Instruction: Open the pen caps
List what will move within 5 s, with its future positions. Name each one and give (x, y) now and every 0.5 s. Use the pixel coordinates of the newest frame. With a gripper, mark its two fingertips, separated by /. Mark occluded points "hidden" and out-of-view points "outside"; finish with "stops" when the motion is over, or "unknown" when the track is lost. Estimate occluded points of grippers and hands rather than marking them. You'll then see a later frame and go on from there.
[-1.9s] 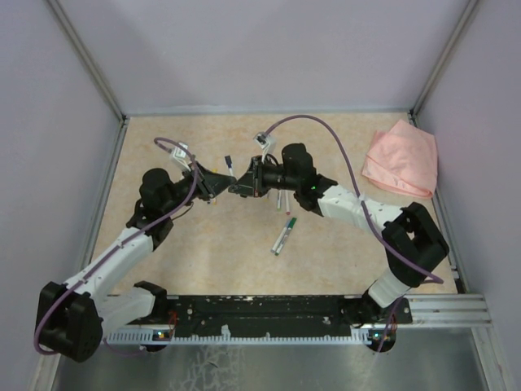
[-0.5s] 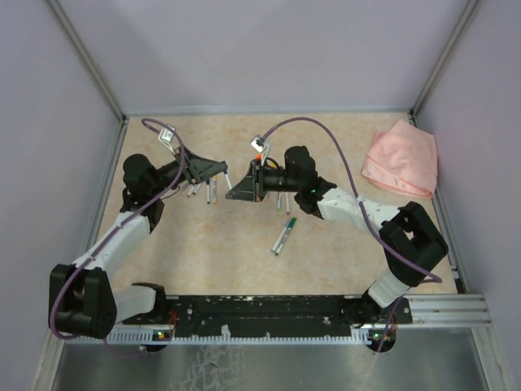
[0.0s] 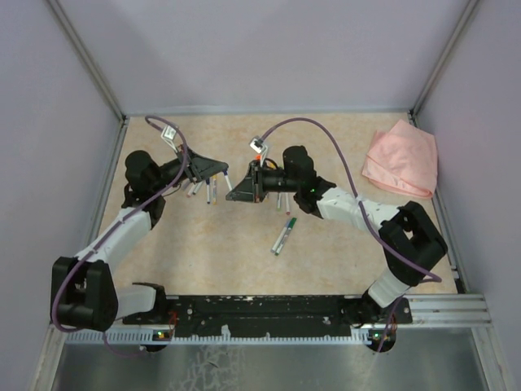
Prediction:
white pen with dark blue tip: (230, 187) (230, 187) (230, 186) (234, 191) (260, 201) (298, 198) (301, 200) (298, 202) (295, 203) stops
dark blue pen cap: (225, 170) (225, 170) (225, 169) (213, 149) (199, 133) (209, 165) (212, 176) (213, 179) (223, 181) (253, 184) (292, 186)
robot's left gripper: (227, 165)/(227, 165) (227, 165)/(227, 165) (227, 165)/(227, 165) (224, 152)/(224, 152) (195, 115)/(195, 115) (211, 165)/(211, 165) (213, 172)/(213, 172) (214, 174)/(214, 174) (220, 176)/(220, 176) (256, 180)/(256, 180) (296, 184)/(296, 184)
robot's right gripper: (226, 197)/(227, 197) (223, 197)/(226, 194) (224, 193)/(225, 193) (225, 183)/(226, 182) (247, 206)/(247, 206) (298, 200)/(299, 200) (298, 205)/(299, 205) (295, 206)/(300, 206) (292, 196)/(300, 196) (297, 172)/(305, 173) (320, 183)/(329, 186)

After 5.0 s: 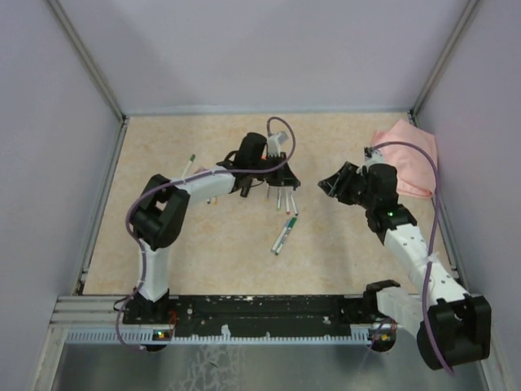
dark blue pen cap: (295, 187) (302, 173) hidden hidden (305, 171) stops
white pen with light blue tip: (279, 238) (279, 238) (279, 238) (279, 238) (279, 238) (279, 238) (279, 238) (279, 238) (279, 238) (279, 238) (269, 242)
light blue pen cap: (288, 223) (288, 223) (288, 223) (288, 223) (288, 223) (288, 223) (288, 223) (288, 223) (288, 223) (288, 223) (279, 228)
robot's left gripper: (299, 184)/(299, 184) (305, 172)/(305, 172) (302, 171)/(303, 172) (299, 171)/(304, 172) (296, 168)/(302, 170) (278, 168)/(284, 170) (270, 201)/(276, 203) (269, 225)/(276, 227) (274, 237)/(281, 238) (278, 238)/(283, 239) (277, 240)/(279, 241)
robot's right gripper: (321, 183)/(330, 186) (324, 187)/(333, 191) (324, 187)/(333, 191) (324, 187)/(333, 191) (324, 187)/(332, 191) (321, 190)/(330, 193) (320, 195)/(328, 198) (319, 199)/(328, 202) (315, 206)/(323, 209) (315, 212)/(324, 215) (315, 212)/(323, 215)

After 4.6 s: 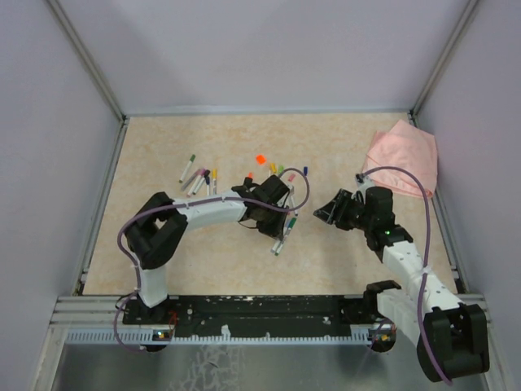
white pen with light blue tip: (279, 238) (266, 244) (252, 250) (245, 254) (249, 244) (265, 222) (279, 212) stops
light blue pen cap: (288, 223) (275, 229) (262, 236) hidden (259, 223) (268, 202) (279, 191) stops
robot's left gripper: (278, 238)/(282, 239) (277, 240)/(278, 240) (248, 254)/(249, 254) (247, 247)/(251, 248) (249, 243)/(249, 243) (269, 208)/(269, 208) (281, 201)/(281, 201) (286, 202)/(286, 202) (287, 203)/(287, 203) (278, 195)/(282, 195) (273, 184)/(279, 183)
robot's right gripper: (315, 212)/(323, 215) (315, 212)/(323, 215) (314, 216)/(322, 219) (313, 217)/(321, 219) (307, 216)/(313, 217) (292, 214)/(297, 212) (288, 215)/(292, 212) (282, 218)/(286, 216) (275, 219)/(277, 218) stops

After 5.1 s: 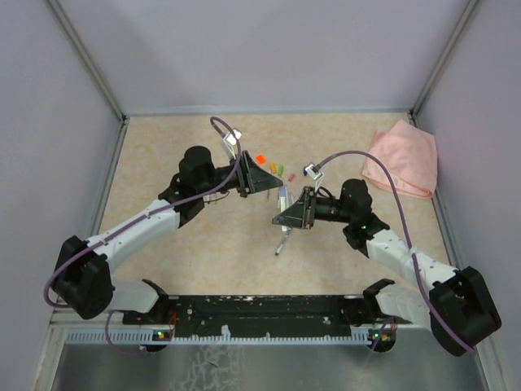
white pen with light blue tip: (283, 213) (284, 212) (284, 211) (284, 210) (283, 207) (282, 203) (286, 213) (299, 205) (310, 204) (314, 204) (314, 206)
light blue pen cap: (282, 191) (282, 191) (282, 190) (282, 189) (280, 186) (272, 171) (245, 138) (237, 169) (233, 174) stops
robot's left gripper: (276, 184)/(282, 182) (285, 190)/(287, 190) (287, 190)/(287, 190) (286, 187)/(286, 187) (284, 181)/(284, 181) (275, 165)/(275, 165) (244, 129)/(244, 129) (237, 166)/(237, 166) (234, 171)/(234, 171) stops
robot's right gripper: (273, 220)/(273, 219) (272, 220)/(273, 220) (271, 220)/(273, 219) (272, 208)/(274, 207) (271, 204)/(272, 204) (271, 201)/(272, 200) (273, 212)/(274, 212) (296, 202)/(298, 202) (307, 204)/(308, 204) (307, 203)/(308, 203) (309, 207)/(312, 207)

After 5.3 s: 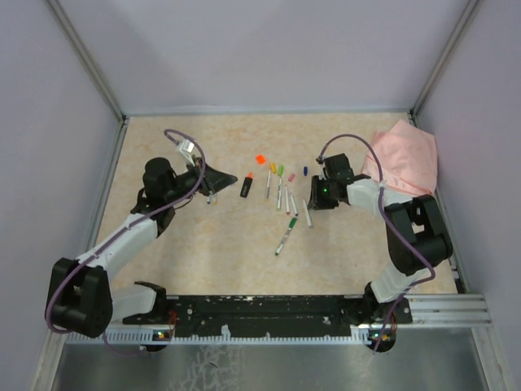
light blue pen cap: (234, 182) (257, 184) (283, 184) hidden hidden hidden (317, 174) stops
robot's left gripper: (235, 178)/(235, 178) (243, 182)/(243, 182) (283, 180)/(283, 180) (315, 172)/(315, 172) (315, 172)/(315, 172) (314, 171)/(317, 171) (309, 162)/(318, 164) (268, 147)/(291, 158) (257, 200)/(275, 207) (272, 227)/(284, 229) (283, 233)/(292, 235)
robot's right gripper: (309, 207)/(314, 208) (307, 198)/(311, 198) (325, 186)/(334, 189) (343, 197)/(356, 205) (348, 203)/(360, 211) (348, 204)/(360, 212) (346, 204)/(357, 211) (323, 196)/(337, 201) (312, 201)/(324, 205) (310, 210)/(322, 215) (313, 211)/(325, 217)

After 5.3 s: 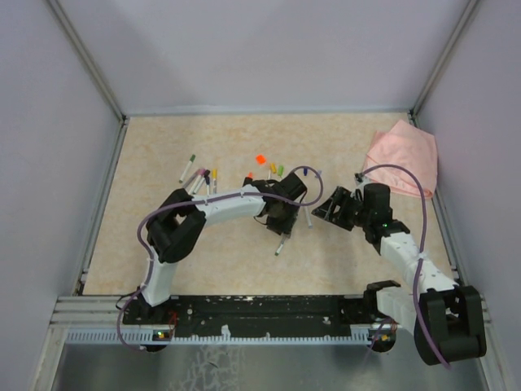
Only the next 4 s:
white pen with green cap: (286, 236) (283, 235) (268, 239) (252, 244) (254, 239) (261, 220) (272, 203) (282, 188) (283, 190)
robot's left gripper: (281, 233)/(289, 236) (281, 233)/(285, 235) (265, 238)/(266, 238) (249, 242)/(253, 243) (251, 242)/(251, 242) (263, 214)/(263, 214) (273, 194)/(273, 194) (284, 188)/(284, 188) (285, 190)/(285, 190)
robot's right gripper: (314, 211)/(326, 217) (313, 212)/(326, 217) (313, 212)/(325, 218) (312, 215)/(324, 221) (309, 215)/(320, 220) (301, 211)/(308, 214) (290, 210)/(293, 209) (282, 208)/(286, 205) (278, 206)/(279, 206)

